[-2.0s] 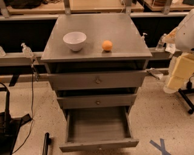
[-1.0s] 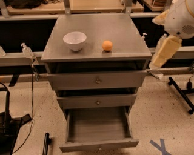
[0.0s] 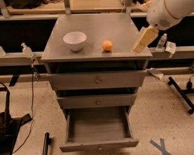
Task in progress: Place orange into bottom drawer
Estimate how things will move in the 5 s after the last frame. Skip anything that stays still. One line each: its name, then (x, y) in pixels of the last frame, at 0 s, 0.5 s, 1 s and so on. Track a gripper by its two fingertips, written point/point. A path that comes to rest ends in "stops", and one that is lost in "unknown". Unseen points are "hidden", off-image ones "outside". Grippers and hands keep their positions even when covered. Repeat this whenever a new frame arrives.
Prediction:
robot gripper: (135, 51)/(140, 8) (126, 53)/(133, 13) (112, 58)/(123, 24) (106, 59)/(120, 31) (100, 58)/(115, 35) (100, 56)/(112, 39) (101, 54)/(109, 42) (102, 53)/(107, 46) stops

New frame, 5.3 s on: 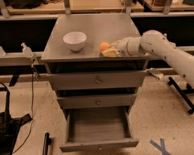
orange: (105, 48) (105, 48) (105, 48) (105, 48) (105, 48) (105, 48) (108, 44) (116, 32) (123, 37) (126, 51) (124, 64)
robot gripper: (102, 53)/(108, 46) (102, 53)/(108, 46) (102, 53)/(108, 46) (102, 53)/(108, 46) (102, 53)/(108, 46) (102, 53)/(108, 46) (106, 50)/(111, 42) (113, 40)/(119, 30) (120, 46)/(126, 35) (124, 59)/(130, 48) (121, 72)/(127, 63)

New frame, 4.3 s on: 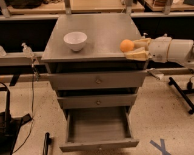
orange: (127, 46) (125, 60) (122, 73) (121, 83) (120, 85) (125, 94) (123, 101) (117, 108) (112, 113) (111, 115) (112, 117)
robot gripper: (125, 55)/(131, 44) (122, 68)/(128, 58) (119, 80)/(126, 72) (117, 90)/(124, 83) (117, 91)/(123, 85) (122, 100)/(128, 94) (120, 107)/(126, 101) (115, 113)/(120, 107) (111, 118)/(115, 112) (110, 119)/(114, 114) (110, 121)/(115, 115)

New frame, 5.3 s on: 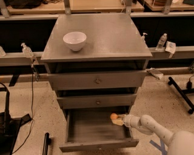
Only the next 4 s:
orange: (114, 117) (113, 118) (111, 120) (109, 121) (109, 121) (108, 121) (108, 122) (109, 124) (111, 128)
robot gripper: (112, 121)/(116, 116) (112, 122)/(115, 117) (110, 124)/(114, 119) (109, 126)/(113, 119) (108, 127)/(115, 118) (107, 129)/(117, 116) (106, 130)/(118, 116) (108, 129)/(119, 115) (111, 129)/(122, 114)

